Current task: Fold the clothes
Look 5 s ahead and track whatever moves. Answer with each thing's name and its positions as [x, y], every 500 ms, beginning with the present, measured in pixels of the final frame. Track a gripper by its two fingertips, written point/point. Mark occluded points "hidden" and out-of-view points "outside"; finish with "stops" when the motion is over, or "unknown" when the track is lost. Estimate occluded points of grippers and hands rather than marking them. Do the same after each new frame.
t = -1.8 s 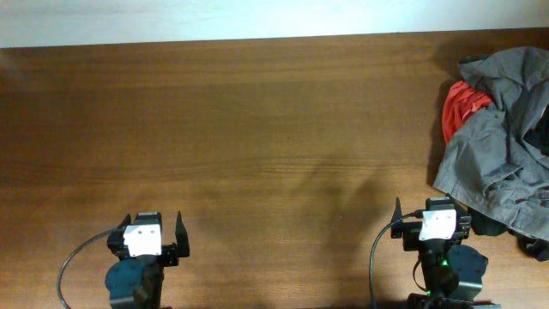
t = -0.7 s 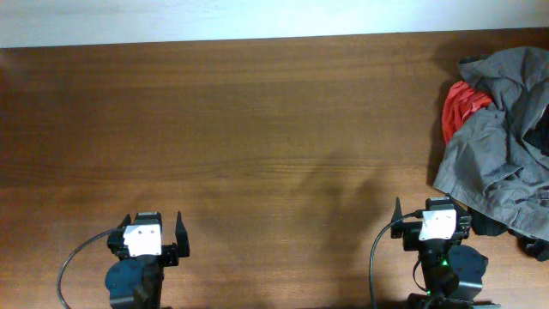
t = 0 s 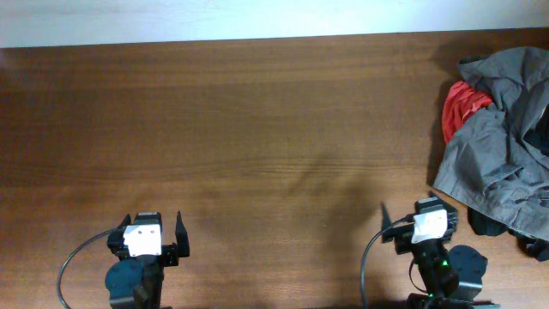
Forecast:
grey shorts: [506, 146] [506, 146] [506, 146] [506, 146] [506, 146] [506, 146] [506, 146] [506, 146] [516, 133] [420, 129] [381, 133]
robot's right gripper: [379, 205]/[423, 192] [363, 207]/[401, 184] [388, 141]/[425, 137] [434, 126]/[477, 151] [463, 156]/[501, 182] [455, 154]/[487, 178] [460, 172]/[493, 196] [471, 170]/[474, 172] [489, 99]/[489, 99] [407, 66]/[407, 66] [327, 79]/[327, 79]

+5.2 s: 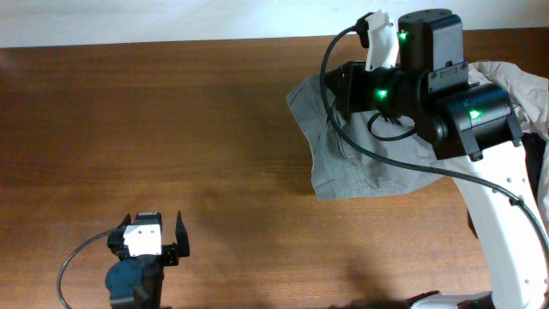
grey shorts: [371, 136] [335, 137] [280, 144] [317, 106] [375, 80] [340, 120] [320, 87] [354, 73] [337, 104] [317, 128] [317, 128]
robot's left gripper: [130, 217]/[177, 214] [133, 195]/[184, 199] [133, 178]/[189, 190] [140, 177]/[195, 191] [143, 178]/[196, 193] [143, 178]/[196, 193] [146, 178]/[199, 194] [148, 179]/[200, 195] [148, 179]/[200, 195] [150, 181]/[201, 197] [153, 181]/[202, 196]
robot's right gripper: [326, 79]/[327, 79] [282, 75]/[282, 75] [285, 75]/[286, 75] outside [373, 13]/[373, 13] [259, 116]/[259, 116] outside outside [276, 89]/[286, 87] [290, 105]/[323, 100] [357, 113]/[382, 118]

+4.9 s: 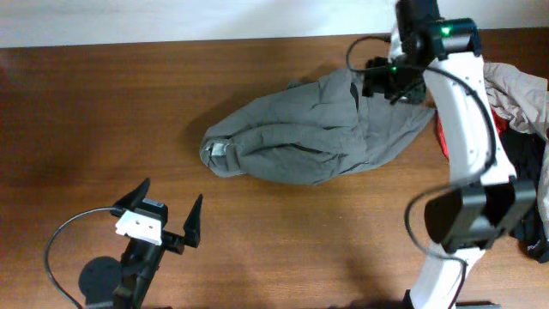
robot's left gripper: [152, 181]/[202, 197] [155, 180]/[203, 194] [155, 179]/[203, 194] [155, 179]/[203, 194] [155, 179]/[203, 194] [155, 179]/[203, 194] [163, 182]/[209, 199] [168, 168]/[209, 176] [191, 167]/[220, 167] [215, 165]/[245, 177] [209, 154]/[243, 168]
robot's right gripper: [362, 96]/[390, 101] [333, 134]/[358, 140] [330, 139]/[337, 141] [339, 134]/[369, 142] [339, 139]/[366, 144] [344, 137]/[344, 137] [383, 108]/[384, 108] [385, 104]/[386, 105] [404, 99]/[404, 99] [407, 95]/[408, 95] [406, 91]/[407, 91]

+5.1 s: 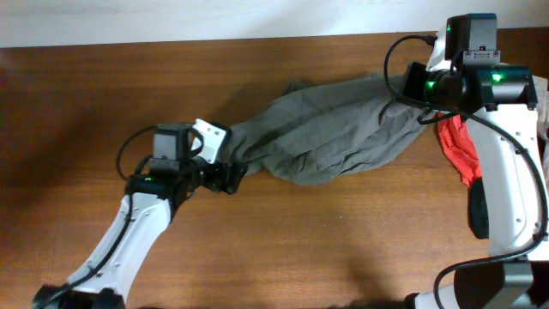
grey shorts: [328, 130] [325, 130] [320, 111] [309, 96] [288, 70] [280, 111] [287, 109] [296, 93] [286, 122] [271, 163] [271, 165]
robot's left gripper: [213, 152]/[247, 167] [233, 161]/[234, 162] [210, 96]/[210, 96] [180, 61]/[180, 61] [125, 9]/[125, 9] [106, 16]/[106, 16] outside [189, 3]/[189, 3] [190, 72]/[193, 74] [191, 67]/[193, 69] [190, 67]/[194, 68]
robot's right gripper: [404, 90]/[404, 90] [401, 90]/[401, 90] [423, 71]/[424, 71] [442, 37]/[443, 37] [457, 18]/[457, 18] [500, 35]/[500, 34] outside [447, 20]/[447, 20] [362, 109]/[363, 109] [372, 103]/[373, 103] [374, 116]/[374, 116]

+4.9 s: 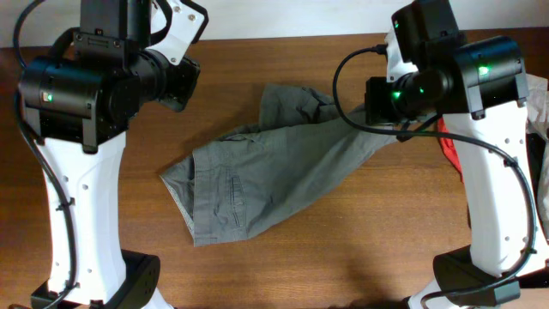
grey shorts: [271, 163] [270, 173] [275, 173] [277, 172] [277, 172] [277, 172] [277, 172] [278, 172] [281, 170] [274, 168] [268, 165]
robot's left gripper: [190, 67]/[194, 68] [165, 64]/[172, 66] [140, 61]/[163, 67] [164, 97]/[197, 102] [196, 152]/[222, 155] [218, 165]/[218, 165] [189, 149]/[205, 151] [213, 167]/[213, 167] [200, 159]/[200, 159] [190, 159]/[190, 159] [182, 159]/[182, 159]
robot's right gripper: [374, 113]/[375, 113] [368, 152]/[368, 152] [347, 155]/[362, 156] [330, 138]/[359, 137] [326, 142]/[356, 139] [326, 143]/[356, 139] [325, 143]/[357, 139] [345, 144]/[350, 144] [365, 136]/[383, 139] [373, 131]/[408, 141] [358, 153]/[382, 162]

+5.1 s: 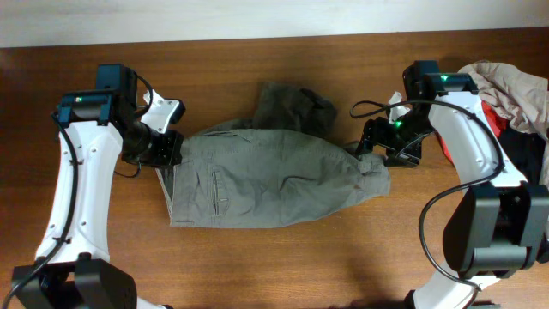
grey shorts: [267, 165] [266, 165] [273, 156] [282, 140] [269, 131] [259, 127] [255, 128] [259, 135] [259, 130] [254, 137] [254, 137]
robot's left gripper: [181, 159]/[181, 159] [181, 159]/[181, 159] [171, 162]/[171, 162] [162, 174]/[162, 174] [151, 147]/[151, 147] [119, 119]/[119, 119] [70, 146]/[70, 146] [92, 107]/[92, 107] [153, 57]/[153, 57] [144, 61]/[166, 63] [114, 74]/[140, 76]
robot's right gripper: [357, 153]/[385, 164] [358, 162]/[372, 168] [363, 139]/[364, 139] [374, 69]/[374, 69] [355, 53]/[356, 53] [398, 38]/[398, 38] [483, 73]/[483, 73] [452, 71]/[453, 71] [376, 40]/[376, 40] [352, 36]/[373, 39] [367, 70]/[391, 72]

